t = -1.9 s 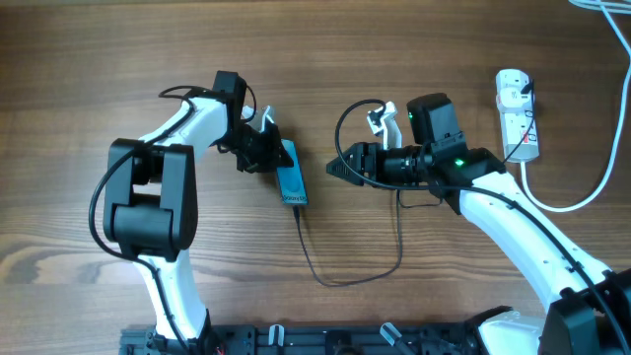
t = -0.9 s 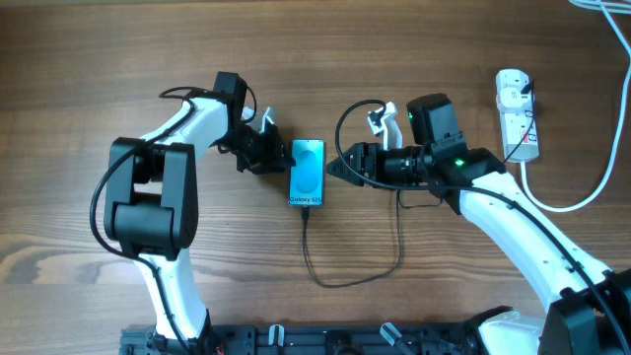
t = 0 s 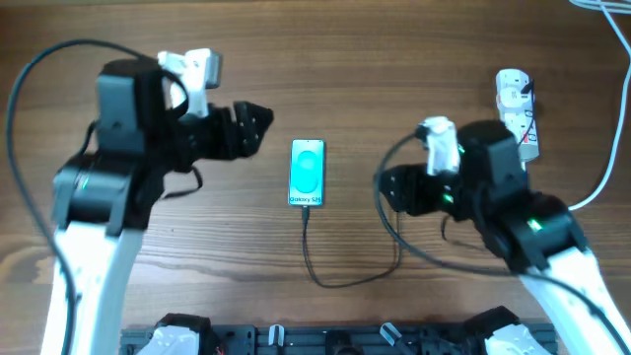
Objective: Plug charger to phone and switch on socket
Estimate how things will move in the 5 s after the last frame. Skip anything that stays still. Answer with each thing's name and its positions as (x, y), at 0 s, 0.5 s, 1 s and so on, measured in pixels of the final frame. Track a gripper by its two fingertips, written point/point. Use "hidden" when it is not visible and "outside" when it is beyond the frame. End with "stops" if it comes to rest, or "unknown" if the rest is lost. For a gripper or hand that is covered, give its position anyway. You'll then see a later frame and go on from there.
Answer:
robot's left gripper: (232, 115)/(272, 117) (220, 120)/(270, 126) stops
robot's right gripper: (378, 178)/(404, 174) (446, 179)/(464, 179) (503, 164)/(517, 168) (547, 125)/(555, 131) (615, 99)/(615, 99) outside (598, 106)/(598, 106) (569, 107)/(569, 107) (546, 104)/(546, 104) (534, 114)/(534, 114) (532, 114)/(532, 114)

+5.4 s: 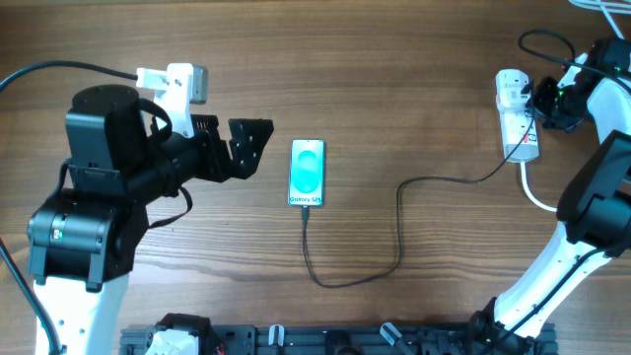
robot's right gripper: (528, 112)/(529, 112) (529, 124)/(529, 124) (614, 89)/(614, 90) (564, 118)/(565, 118) (490, 138)/(542, 139) (470, 123)/(521, 126) (470, 183)/(538, 165) (471, 164)/(547, 138) (455, 188)/(524, 164) (455, 191)/(524, 168) (429, 190)/(483, 171)

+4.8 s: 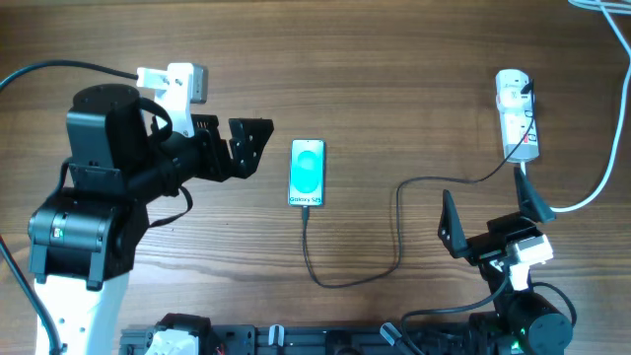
robot's left gripper: (220, 120)/(271, 126) (220, 120)/(271, 126) (220, 120)/(271, 126) (220, 120)/(270, 127) (186, 182)/(237, 187) (189, 172)/(239, 184) (187, 184)/(236, 191) stops
robot's right gripper: (447, 190)/(513, 168) (425, 194)/(477, 176) stops

